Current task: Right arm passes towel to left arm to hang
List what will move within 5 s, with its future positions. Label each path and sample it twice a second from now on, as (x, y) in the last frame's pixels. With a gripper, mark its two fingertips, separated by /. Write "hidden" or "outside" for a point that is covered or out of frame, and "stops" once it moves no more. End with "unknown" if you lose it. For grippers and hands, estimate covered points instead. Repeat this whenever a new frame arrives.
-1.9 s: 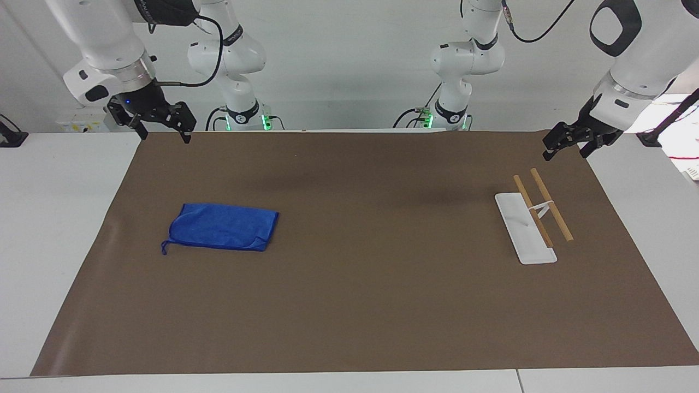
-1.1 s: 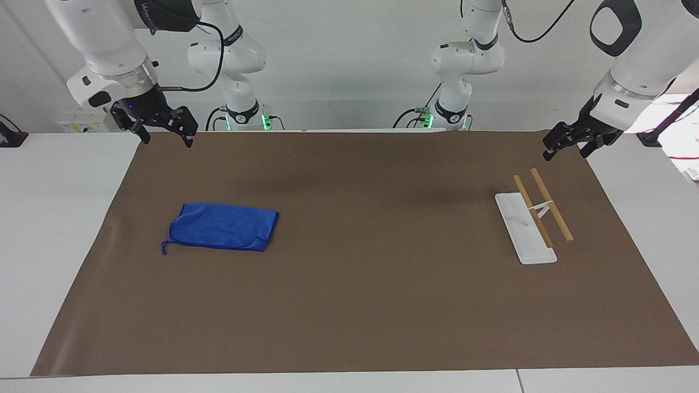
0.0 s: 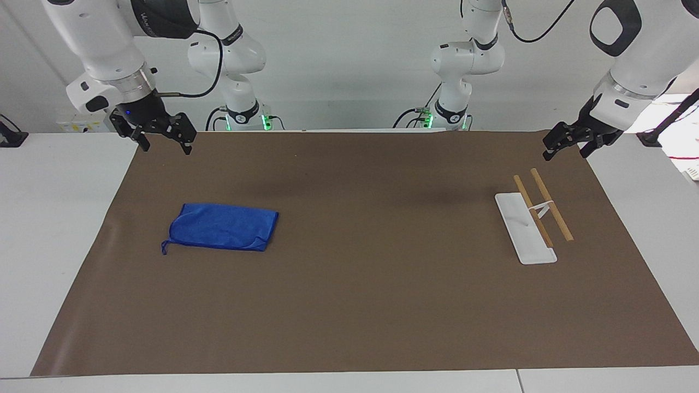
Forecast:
blue towel: (223, 227) (223, 227) (223, 227) (223, 227) (223, 227) (223, 227) (223, 227) (227, 227) (224, 218) (263, 207) (352, 198)
robot's right gripper: (148, 149)/(187, 152) (164, 171)/(200, 174) (177, 202)/(210, 204) (182, 212)/(214, 213) (183, 225)/(215, 225) (190, 238)/(220, 240) (195, 239)/(218, 240) (206, 234)/(208, 234) (206, 214)/(208, 214) (241, 195)/(242, 195) (346, 189)/(347, 189)

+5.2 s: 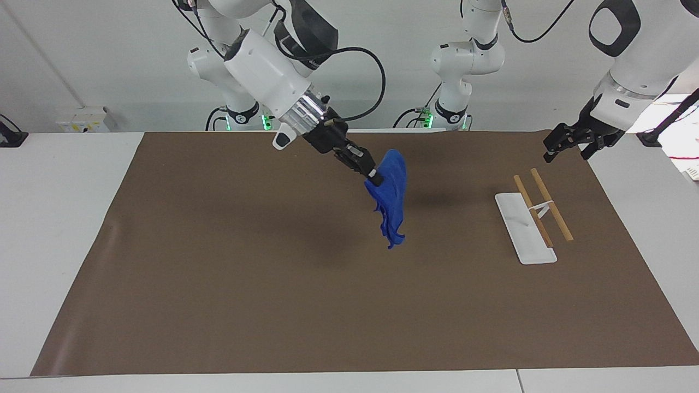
blue towel: (389, 194) (417, 191) (433, 181) (444, 178) (451, 178) (453, 179) (454, 181) (458, 184) (461, 187) (478, 198) (486, 200)
robot's left gripper: (549, 159)/(583, 156) (536, 173)/(568, 171) (512, 183)/(534, 176) (471, 204)/(473, 187) (454, 214)/(443, 194) (459, 216)/(442, 196) (457, 218)/(445, 208) (460, 215)/(460, 215) (470, 213)/(469, 213) (491, 204)/(490, 204) (498, 200)/(498, 200)
robot's right gripper: (377, 183)/(378, 183) (410, 176)/(410, 177) (427, 164)/(427, 164) (445, 162)/(446, 162) (449, 161)/(449, 162) (450, 161)/(451, 161) (450, 161)/(451, 162) (450, 162)/(450, 162) (447, 163)/(451, 165) (398, 194)/(417, 194) (327, 228)/(349, 226)

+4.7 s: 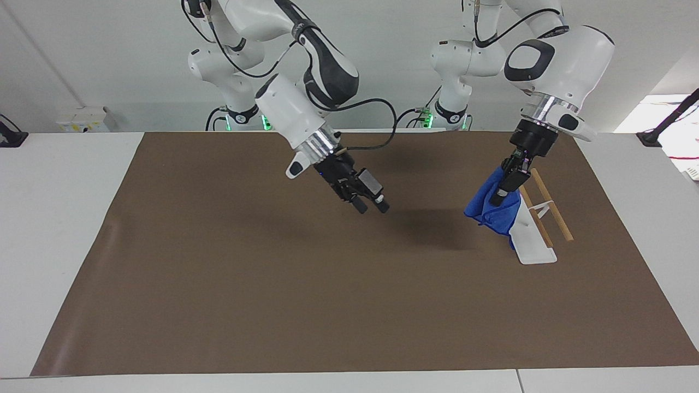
blue towel: (494, 206) (482, 196) (506, 196) (530, 198) (551, 201) (549, 205) (542, 211) stops
robot's left gripper: (495, 204)/(495, 203) (501, 196)/(501, 196) (521, 194)/(521, 194) (558, 194)/(558, 193) (596, 192)/(596, 192) (596, 196)/(595, 196) (595, 201)/(591, 199) (616, 203)/(591, 187) (593, 208)/(586, 188) (559, 203)/(578, 189) (548, 185)/(580, 179)
robot's right gripper: (368, 211)/(388, 210) (293, 235)/(320, 232) (220, 212)/(254, 212) (160, 147)/(200, 151) (148, 138)/(189, 141) (151, 133)/(192, 135) (152, 133)/(192, 135) (150, 135)/(191, 137) (141, 135)/(181, 138) (149, 137)/(190, 138) (152, 140)/(194, 141)

